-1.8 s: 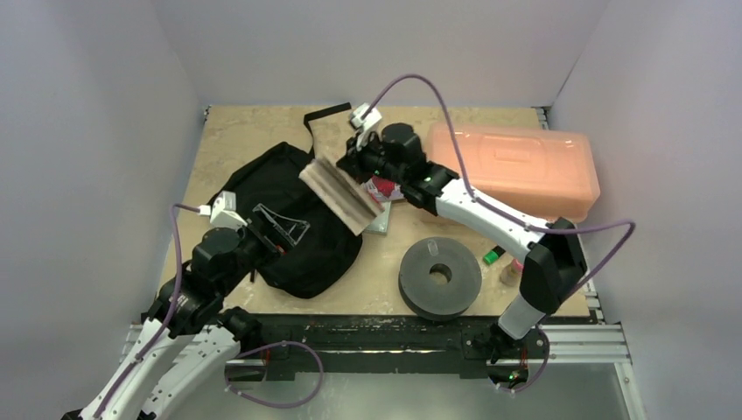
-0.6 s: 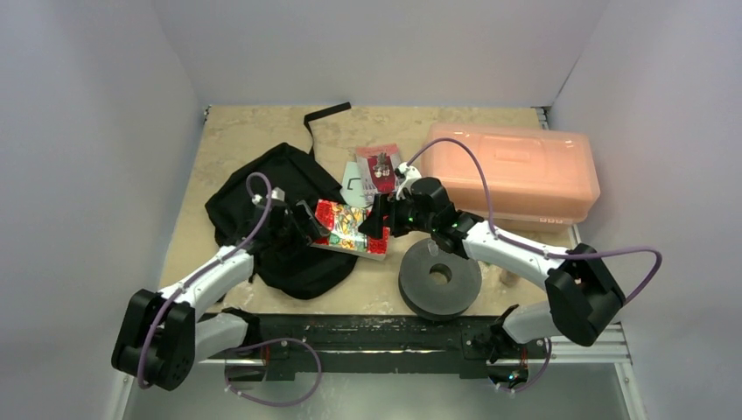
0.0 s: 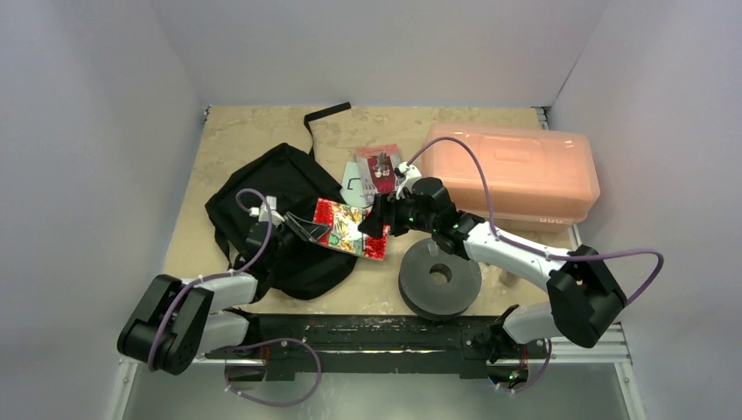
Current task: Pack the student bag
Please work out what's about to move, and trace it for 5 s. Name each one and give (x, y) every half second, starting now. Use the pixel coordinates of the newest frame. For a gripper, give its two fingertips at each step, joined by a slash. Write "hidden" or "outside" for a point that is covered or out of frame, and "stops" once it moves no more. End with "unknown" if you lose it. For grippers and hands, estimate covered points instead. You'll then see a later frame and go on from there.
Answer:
red book with colorful cover: (349, 229) (357, 222) (364, 215) (386, 202) (425, 187) (404, 206) (399, 214) (394, 222) (365, 247) (336, 240) (321, 234)
robot's left gripper: (326, 228)/(328, 226) (305, 200)/(308, 201) (319, 205)/(320, 206) (284, 212)/(306, 206) (315, 250)/(338, 252) (327, 242)/(352, 244) (335, 234)/(355, 234) (338, 233)/(343, 233) (317, 196)/(319, 197) (307, 206)/(324, 213) (275, 229)/(305, 240)
robot's right gripper: (359, 226)/(381, 220) (362, 217)/(381, 203) (365, 221)/(362, 209) (391, 191)/(401, 188) (429, 180)/(445, 177) (400, 205)/(414, 200) (397, 210)/(409, 205) (393, 216)/(405, 210) (365, 236)/(372, 238) (326, 218)/(329, 226) (322, 212)/(324, 221)

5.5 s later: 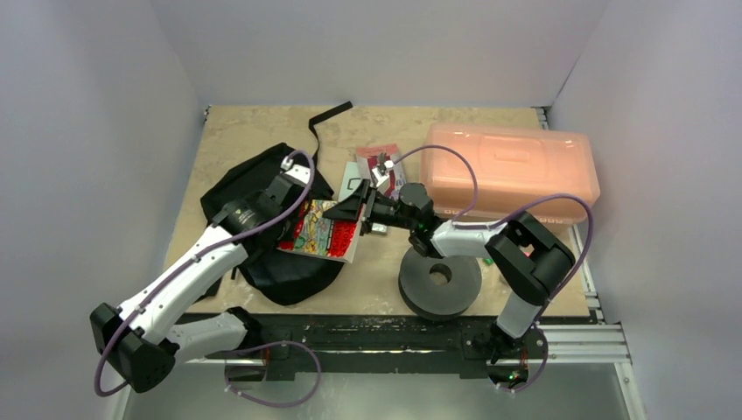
red book with colorful cover: (320, 231) (312, 219) (303, 206) (297, 220) (294, 233) (294, 236) (291, 237) (284, 234) (277, 231) (272, 229) hidden
robot's left gripper: (278, 224)/(284, 226) (270, 191)/(272, 191) (272, 185)/(274, 186) (271, 191)/(273, 191) (277, 192)/(279, 192) stops
robot's right gripper: (324, 213)/(328, 222) (329, 221)/(336, 229) (303, 182)/(309, 191) (294, 214)/(304, 214) (303, 224)/(322, 219) (309, 236)/(330, 234) (314, 236)/(315, 236) (296, 194)/(296, 194) (295, 227)/(301, 225) (279, 258)/(290, 255) (270, 225)/(280, 225)

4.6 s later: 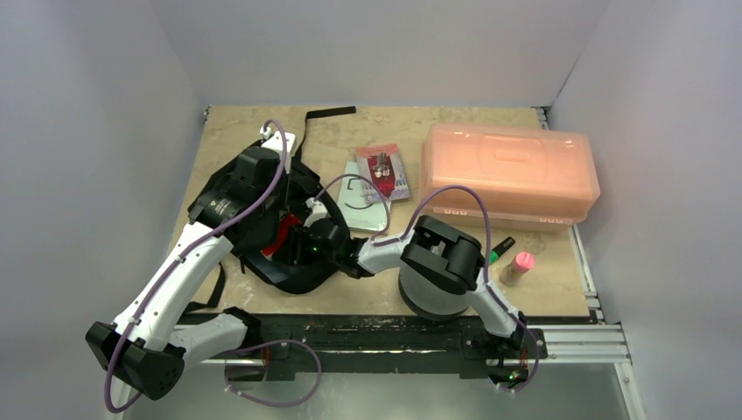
red book with colorful cover: (271, 229) hidden (267, 193) (265, 198) (264, 203) (264, 203) (264, 203) (264, 203) (264, 203) hidden hidden
pink book with dark red picture: (381, 173) (381, 173) (381, 173) (381, 173) (381, 173) (381, 173) (381, 173) (388, 174) (382, 188) (370, 210) (355, 235)
robot's left gripper: (280, 190)/(282, 190) (281, 190)/(283, 191) (280, 190)/(282, 191) (265, 188)/(267, 188) (271, 190)/(273, 191) (276, 192)/(278, 192) (277, 192)/(278, 192) (277, 192)/(279, 193) (276, 192)/(278, 192) (280, 194)/(281, 194) (278, 198)/(280, 198)
robot's right gripper: (275, 255)/(286, 253) (272, 212)/(282, 213) (298, 228)/(316, 220) (357, 191)/(388, 183) (361, 159)/(391, 153) (355, 145)/(384, 142) (353, 154)/(379, 148) (365, 151)/(366, 151) (352, 141)/(352, 141) (319, 212)/(319, 212) (281, 253)/(292, 236)

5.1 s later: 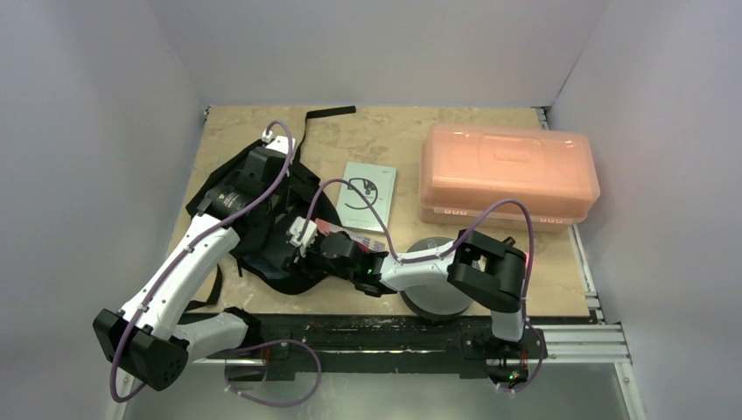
pink book with dark red picture: (351, 241) (357, 244) (362, 246) (360, 246) (320, 246) (280, 246) (274, 236) (276, 227) hidden hidden hidden
robot's right gripper: (282, 265)/(296, 242) (314, 264)/(338, 237) (360, 275)/(378, 250) (372, 256)/(372, 255) (335, 253)/(335, 252) (293, 250)/(293, 249) (289, 227)/(289, 226) (287, 221)/(285, 218) (304, 227)/(300, 200) (281, 246)/(295, 215) (282, 237)/(288, 230)

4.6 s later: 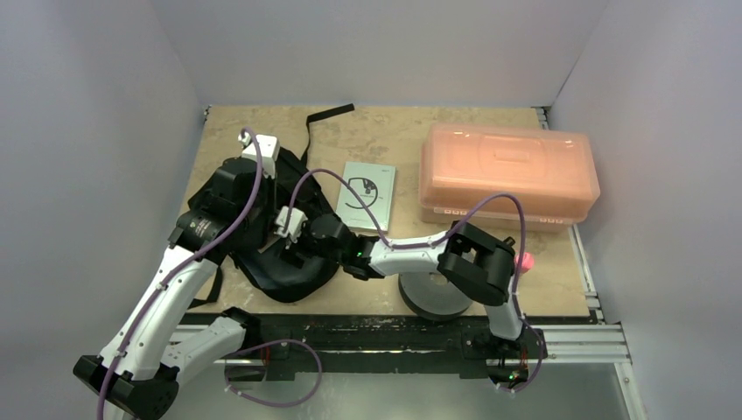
robot's left gripper: (272, 191)/(274, 191) (273, 191)/(274, 191) (272, 190)/(274, 190) (272, 191)/(273, 191) (259, 190)/(261, 190) (234, 191)/(249, 190) (272, 182)/(298, 179) (341, 187)/(365, 183) (337, 192)/(359, 184) (341, 193)/(357, 186) (352, 200)/(366, 192)
robot's right gripper: (280, 248)/(295, 218) (279, 234)/(285, 227) (278, 229)/(295, 212) (283, 264)/(299, 231) (335, 228)/(363, 208) (365, 205)/(396, 197) (372, 205)/(402, 200) (377, 212)/(401, 207) (372, 220)/(392, 214) (371, 220)/(386, 215) (347, 226)/(360, 218)

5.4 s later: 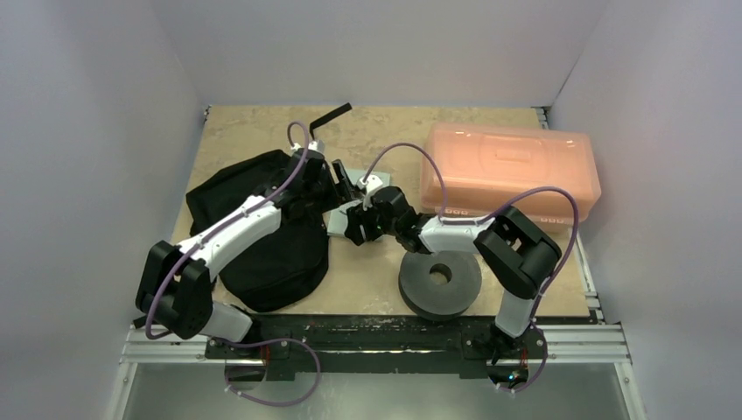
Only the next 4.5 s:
black backpack: (257, 229) (257, 229) (257, 229) (257, 229) (257, 229) (257, 229) (257, 229) (251, 231) (239, 236) (233, 238)
pale green book: (358, 204) (358, 205) (358, 205) (367, 207) (369, 209) (370, 210) (369, 209) (355, 215) (328, 224) (313, 229)
robot's left gripper: (338, 204)/(358, 195) (330, 202)/(353, 195) (331, 211)/(356, 204) (348, 220)/(360, 214) (337, 212)/(357, 201) (335, 232)/(356, 218) (348, 235)/(367, 220) (341, 236)/(359, 222) (318, 243)/(340, 229) (294, 248)/(320, 232)
robot's right gripper: (346, 233)/(362, 223) (356, 229)/(372, 221) (358, 228)/(372, 222) (351, 230)/(364, 223) (355, 230)/(377, 221) (370, 225)/(398, 218) (371, 229)/(400, 225) (367, 231)/(387, 227) (342, 235)/(360, 230) (329, 251)/(345, 245)

